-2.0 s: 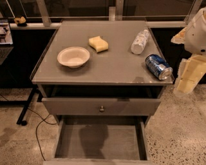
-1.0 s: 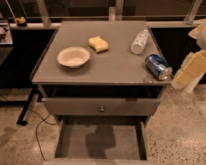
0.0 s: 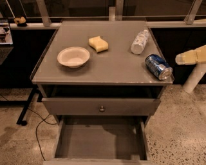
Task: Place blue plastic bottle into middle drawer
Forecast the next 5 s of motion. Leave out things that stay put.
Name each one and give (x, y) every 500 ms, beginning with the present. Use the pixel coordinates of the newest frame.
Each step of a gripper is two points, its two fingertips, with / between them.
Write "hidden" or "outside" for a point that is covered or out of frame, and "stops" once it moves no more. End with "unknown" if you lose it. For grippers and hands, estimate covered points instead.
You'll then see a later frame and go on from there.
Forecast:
robot gripper with yellow fingers: (177, 60)/(205, 44) (175, 52)/(205, 47) (173, 45)/(205, 50) (172, 38)/(205, 51) (172, 31)/(205, 50) (172, 24)/(205, 49) (164, 21)/(200, 48) (167, 21)/(203, 48) (163, 20)/(200, 46) (156, 18)/(195, 42) (153, 18)/(191, 40)

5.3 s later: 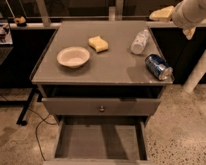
robot gripper with yellow fingers: (150, 17)/(189, 39) (144, 16)/(182, 37) (141, 18)/(178, 37) (139, 24)/(176, 42) (138, 26)/(174, 44) (136, 25)/(171, 44) (133, 24)/(167, 44) (130, 24)/(164, 44) (129, 26)/(162, 45) (125, 30)/(158, 48) (125, 31)/(158, 49)

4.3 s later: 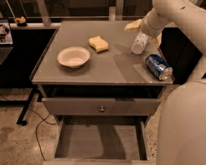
robot gripper with yellow fingers: (125, 29)/(158, 47) (125, 31)/(158, 48) (125, 32)/(157, 49) (124, 33)/(156, 50) (125, 35)/(155, 51) (127, 37)/(152, 51) (131, 41)/(145, 48) (130, 40)/(143, 48) (130, 40)/(144, 48) (130, 39)/(144, 47) (132, 37)/(147, 45)

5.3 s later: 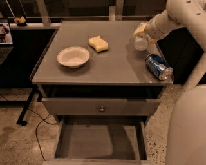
clear plastic bottle with blue label: (142, 37) (144, 36) (146, 35) (148, 30) (147, 28) (146, 29) (146, 31) (147, 37) (150, 43) (150, 44) (149, 46)
robot gripper with yellow fingers: (134, 35)/(149, 43) (136, 35)/(152, 42) (139, 33)/(154, 40) (142, 28)/(156, 36) (142, 26)/(155, 35) (141, 26)/(154, 35) (141, 28)/(154, 38) (142, 34)/(155, 45) (145, 40)/(158, 52) (145, 41)/(158, 52) (144, 44)/(157, 55)

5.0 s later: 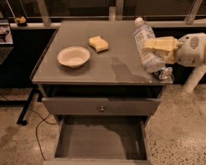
clear plastic bottle with blue label: (149, 46) (149, 56) (150, 65) (150, 72) (151, 72) (153, 80) (154, 98) (154, 97) (154, 103) (154, 112) (153, 120)
robot gripper with yellow fingers: (144, 44)/(157, 55) (144, 56)/(157, 65) (143, 66)/(157, 74) (144, 75)/(156, 80) (144, 74)/(156, 80) (145, 83)/(158, 88) (146, 101)/(159, 104) (146, 101)/(159, 104) (146, 107)/(159, 109) (146, 114)/(159, 116) (145, 122)/(158, 124)

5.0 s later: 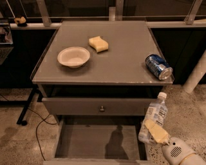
clear plastic bottle with blue label: (153, 120) (148, 123) (143, 125) (142, 126) (142, 129) (139, 135) (136, 141) (134, 144) (135, 145) (132, 146) (127, 145)
robot gripper with yellow fingers: (145, 122)/(158, 124) (140, 124)/(152, 127) (136, 125)/(147, 129) (136, 125)/(147, 130) (135, 128)/(146, 133) (133, 133)/(144, 139) (130, 138)/(140, 145) (129, 141)/(139, 148) (129, 141)/(139, 149) (126, 141)/(136, 149) (122, 141)/(132, 149)

